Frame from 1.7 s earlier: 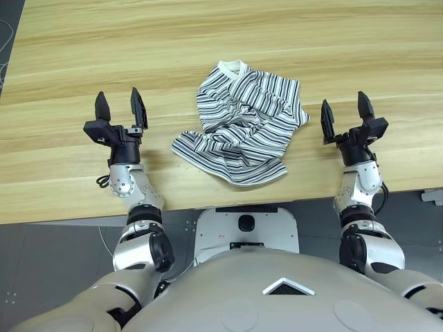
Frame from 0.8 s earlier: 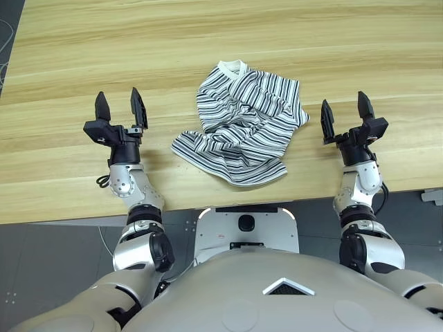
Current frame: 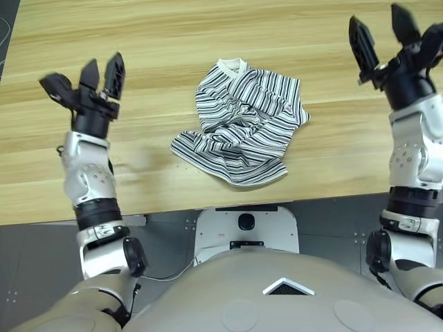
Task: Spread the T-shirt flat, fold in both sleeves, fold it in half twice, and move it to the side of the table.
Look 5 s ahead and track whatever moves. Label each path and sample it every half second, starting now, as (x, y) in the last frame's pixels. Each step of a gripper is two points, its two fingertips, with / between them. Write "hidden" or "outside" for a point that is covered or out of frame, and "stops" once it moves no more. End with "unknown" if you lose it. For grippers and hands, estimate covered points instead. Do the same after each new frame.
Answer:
black and white striped T-shirt: (242, 125) (242, 125) (242, 124) (244, 127) (247, 132) (250, 136) stops
left gripper: (94, 59)/(118, 52) (134, 63)/(154, 73) (174, 66)/(189, 95) (186, 56)/(200, 94) (180, 36)/(195, 78) (174, 17)/(190, 63) (186, 34)/(204, 71) (206, 70)/(225, 92) (206, 83)/(224, 102) (206, 93)/(223, 109) (208, 98)/(218, 107)
right gripper: (352, 16)/(393, 3) (321, 48)/(352, 24) (290, 79)/(310, 45) (285, 81)/(305, 44) (298, 63)/(323, 29) (311, 45)/(342, 13) (296, 68)/(320, 35) (268, 107)/(281, 73) (268, 100)/(286, 73) (273, 95)/(295, 74) (278, 93)/(296, 78)

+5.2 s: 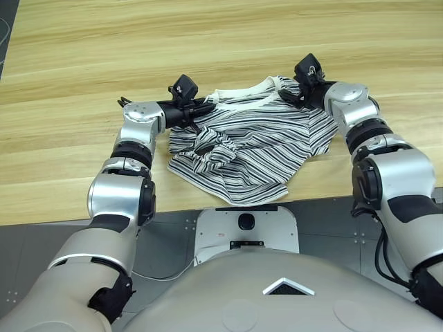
black and white striped T-shirt: (250, 138) (248, 138) (246, 130) (226, 138) (227, 160) (235, 194) (232, 181) (232, 147) (233, 118) (234, 120) (234, 122)
left gripper: (210, 100)/(216, 105) (210, 101)/(215, 105) (194, 90)/(200, 96) (166, 88)/(171, 94) (182, 119)/(184, 124) (206, 174)/(206, 181) (197, 129)/(199, 135) (193, 86)/(195, 92) (189, 40)/(194, 46) (188, 35)/(199, 49) (175, 25)/(189, 50)
right gripper: (278, 92)/(293, 80) (279, 89)/(285, 84) (293, 74)/(299, 68) (261, 101)/(265, 96) (261, 130)/(263, 125) (276, 166)/(276, 162) (272, 145)/(274, 140) (268, 87)/(271, 81) (275, 47)/(279, 42) (276, 48)/(290, 27) (269, 80)/(287, 50)

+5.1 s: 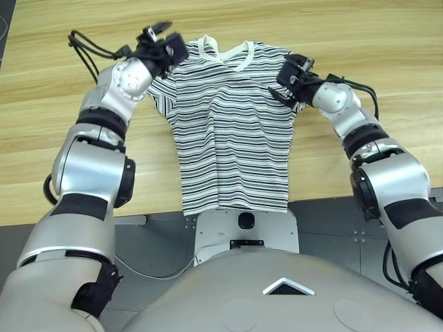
left gripper: (172, 23)/(186, 50) (172, 83)/(177, 104) (182, 73)/(188, 96) (159, 37)/(171, 62) (155, 57)/(165, 73) (152, 76)/(159, 83) (150, 93)/(154, 92) (144, 90)/(148, 88) (145, 75)/(149, 73) (169, 81)/(174, 80) (194, 88)/(199, 86)
right gripper: (268, 88)/(285, 56) (294, 104)/(307, 72) (291, 78)/(309, 44) (281, 123)/(290, 89) (278, 119)/(291, 87) (274, 116)/(293, 85) (271, 111)/(293, 82) (270, 111)/(292, 82) (268, 110)/(290, 82) (265, 112)/(287, 85) (262, 113)/(283, 87)

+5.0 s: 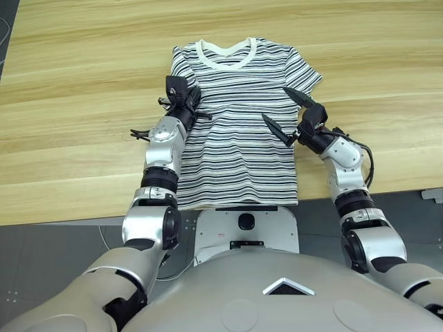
left gripper: (194, 88)/(199, 86) (197, 84)/(205, 85) (201, 80)/(212, 84) (204, 77)/(217, 83) (205, 77)/(219, 82) (207, 78)/(220, 83) (208, 79)/(221, 84) (209, 80)/(222, 85) (203, 65)/(222, 71) (177, 32)/(216, 39) (177, 193)/(194, 172)
right gripper: (262, 113)/(283, 87) (279, 101)/(294, 81) (297, 88)/(306, 76) (311, 78)/(315, 72) (309, 80)/(313, 75) (300, 73)/(305, 68) (291, 65)/(296, 62) (257, 62)/(263, 59) (249, 56)/(260, 47) (271, 70)/(283, 53) (294, 176)/(306, 197)

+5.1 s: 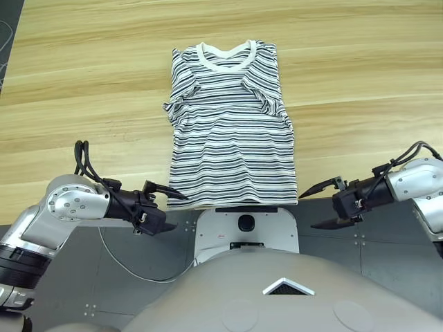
black and white striped T-shirt: (231, 125) (231, 125) (232, 127) (233, 131) (234, 130) (231, 106) (228, 96) (227, 89) (228, 93) stops
left gripper: (177, 225)/(189, 199) (175, 214)/(188, 192) (180, 215)/(191, 197) (190, 211)/(194, 206) (198, 195)/(201, 192) (186, 102)/(189, 99) (173, 67)/(176, 65) (163, 56)/(166, 55) (141, 31)/(157, 35) (123, 39)/(150, 39) (165, 137)/(189, 128)
right gripper: (298, 198)/(310, 226) (284, 187)/(292, 215) (280, 193)/(288, 207) (282, 200)/(284, 206) (280, 184)/(282, 187) (268, 83)/(273, 80) (276, 56)/(281, 54) (279, 35)/(284, 33) (297, 20)/(320, 10) (303, 11)/(332, 3) (303, 37)/(330, 32)

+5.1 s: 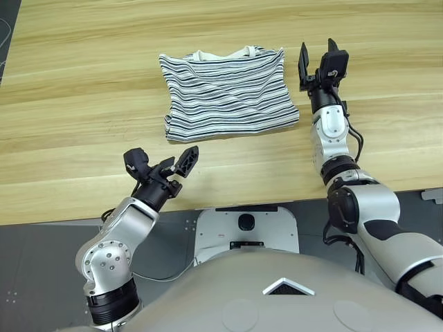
black and white striped T-shirt: (228, 93) (228, 93) (228, 92) (221, 92) (209, 93) (204, 93) (217, 93) (229, 94) (232, 97) (234, 98) (237, 100)
left gripper: (174, 157)/(197, 146) (171, 131)/(188, 115) (172, 122)/(185, 109) (163, 115)/(168, 111) (146, 110)/(150, 107) (140, 94)/(144, 91) (195, 95)/(199, 95) (242, 103)/(245, 106) (248, 108)/(251, 110) (247, 109)/(250, 112) (246, 105)/(249, 109)
right gripper: (303, 42)/(330, 38) (302, 41)/(328, 37) (302, 40)/(329, 36) (301, 42)/(328, 38) (275, 72)/(293, 65) (238, 116)/(242, 110) (237, 124)/(239, 121) (233, 126)/(234, 123) (231, 126)/(233, 123) (242, 121)/(247, 114) (261, 110)/(270, 98)

